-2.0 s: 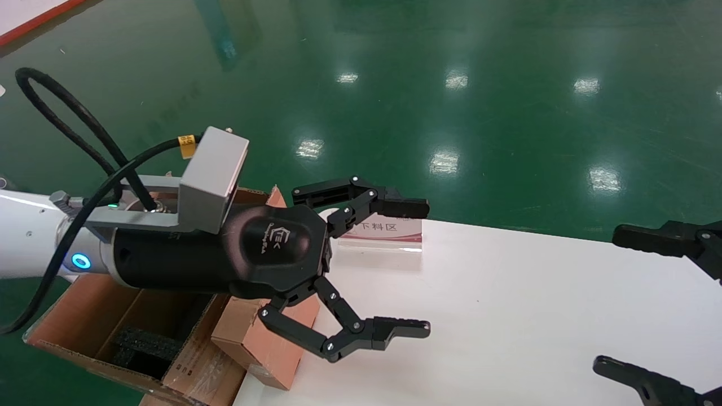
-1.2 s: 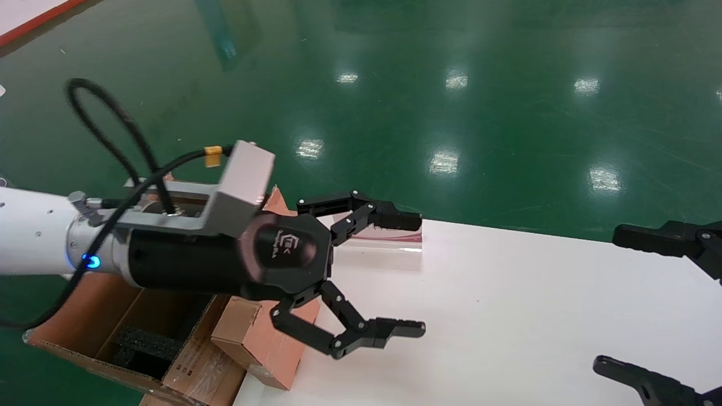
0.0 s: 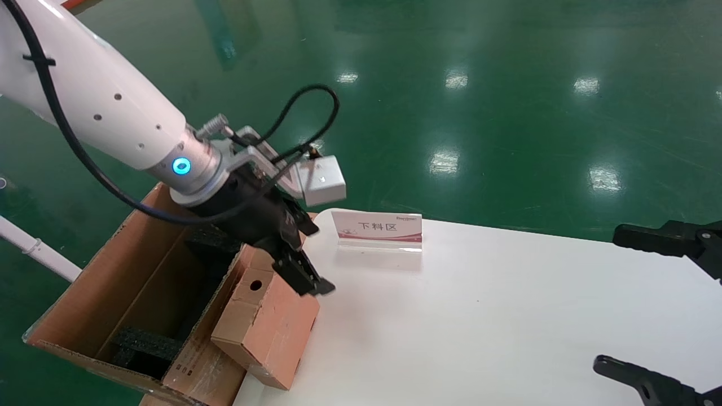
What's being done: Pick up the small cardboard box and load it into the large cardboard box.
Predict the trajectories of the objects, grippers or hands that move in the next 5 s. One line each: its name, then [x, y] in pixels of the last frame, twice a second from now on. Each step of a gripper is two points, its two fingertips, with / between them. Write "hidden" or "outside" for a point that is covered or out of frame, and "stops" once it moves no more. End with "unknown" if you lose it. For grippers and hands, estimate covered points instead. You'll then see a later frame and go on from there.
small cardboard box: [267, 315] [267, 315] [267, 315] [267, 315] [267, 315] [267, 315] [267, 314] [267, 311] [265, 310] [278, 274] [261, 188]
robot's left gripper: [333, 294]/[327, 245] [299, 286]/[287, 240] [277, 303]/[263, 258] [275, 316]/[260, 272] [272, 325]/[257, 281] [271, 326]/[256, 282] [271, 325]/[257, 283] [271, 320]/[260, 289] [269, 312]/[264, 299] [285, 269]/[283, 265] [259, 133]/[256, 130]
robot's right gripper: [690, 383]/[700, 259] [690, 383]/[700, 259] [690, 383]/[700, 259] [690, 383]/[700, 259] [690, 383]/[700, 259] [690, 383]/[701, 259] [690, 383]/[700, 259] [682, 371]/[692, 263] [666, 343]/[674, 278] [662, 326]/[666, 289] [667, 343]/[674, 278]

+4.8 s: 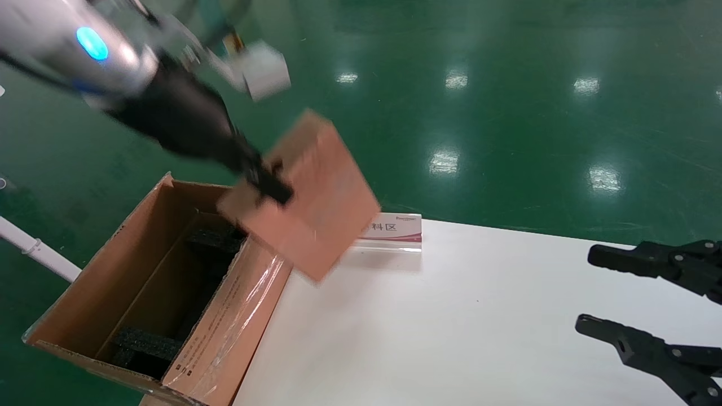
small cardboard box: [300, 195] [201, 176] [123, 178] [107, 228] [114, 247] [121, 266] [114, 266] [122, 258] [128, 261] [133, 263] [139, 265]
robot's left gripper: [288, 183]/[286, 179] [192, 121]/[190, 118] [126, 178]/[124, 175] [120, 217]/[117, 215] [126, 243]/[123, 241] [123, 255]/[120, 253] [116, 253]/[113, 252] [122, 245]/[119, 243] [126, 243]/[123, 241] [134, 251]/[131, 249] [135, 257]/[132, 255]
robot's right gripper: [663, 334]/[669, 284] [675, 361]/[685, 268] [688, 380]/[698, 260] stops

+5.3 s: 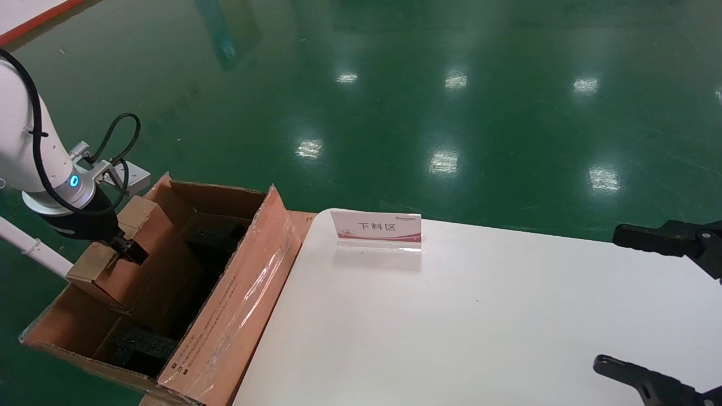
small cardboard box: [135, 265] [138, 270] [185, 312] stops
robot's left gripper: [134, 257]/[130, 255] [136, 259]/[126, 253] [146, 261]/[121, 245] [192, 239]/[161, 216] [248, 225]/[220, 199] [290, 238]/[267, 207] [358, 274]/[342, 231] [413, 311]/[406, 249] [440, 337]/[442, 247] [426, 343]/[431, 231] [428, 344]/[433, 233]

